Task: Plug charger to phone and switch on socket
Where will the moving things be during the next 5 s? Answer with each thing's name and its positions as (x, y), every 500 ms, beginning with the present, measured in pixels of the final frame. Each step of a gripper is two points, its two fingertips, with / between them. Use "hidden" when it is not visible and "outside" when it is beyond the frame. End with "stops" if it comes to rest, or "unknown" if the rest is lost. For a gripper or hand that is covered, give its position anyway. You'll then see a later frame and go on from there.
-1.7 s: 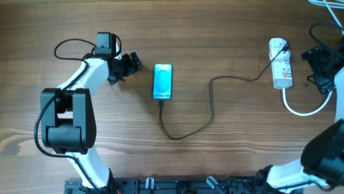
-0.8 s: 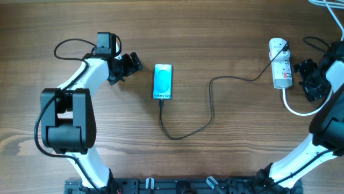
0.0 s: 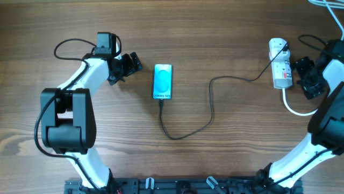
robot's right gripper: (293, 70)/(305, 91) (293, 63)/(304, 85) (289, 63)/(301, 84) stops

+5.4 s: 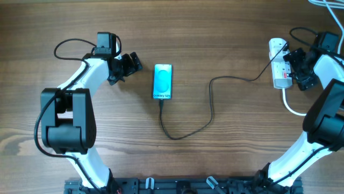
robot's right gripper: (287, 62)/(299, 83) (287, 63)/(298, 84) (282, 64)/(296, 84) (288, 70)/(304, 90) (281, 73)/(301, 90) (277, 70)/(299, 83) (283, 64)/(308, 72) (283, 62)/(308, 68) (280, 63)/(304, 69) (276, 66)/(300, 72) (281, 66)/(306, 72)

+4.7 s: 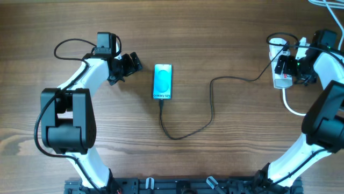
robot's right gripper: (276, 69)/(300, 75) (281, 65)/(306, 71) (281, 65)/(306, 71) (293, 51)/(322, 57) (315, 35)/outside (314, 35)/outside (295, 62)/(329, 68) (257, 86)/(287, 86) (251, 92)/(279, 91) (248, 96)/(275, 94) (241, 95)/(270, 91)

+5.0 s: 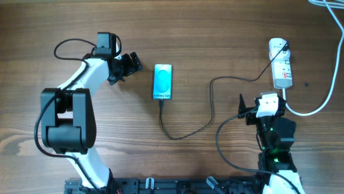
robot's left gripper: (121, 76)/(141, 65) (121, 76)/(141, 65) (121, 76)/(141, 65) (121, 76)/(140, 65) (121, 76)/(140, 65) (121, 76)/(140, 65) (121, 76)/(140, 65) (118, 68)/(139, 57) (109, 60)/(133, 50) (111, 77)/(135, 70) (113, 109)/(136, 104)
robot's right gripper: (241, 95)/(270, 91) (239, 108)/(265, 105) (241, 107)/(269, 104) (245, 104)/(273, 102) (252, 98)/(282, 98) stops

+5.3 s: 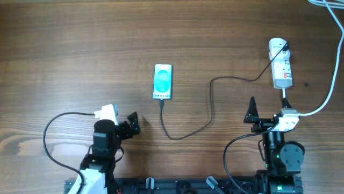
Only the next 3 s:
robot's left gripper: (113, 119)/(135, 114) (103, 118)/(125, 111) (92, 104)/(120, 103) stops

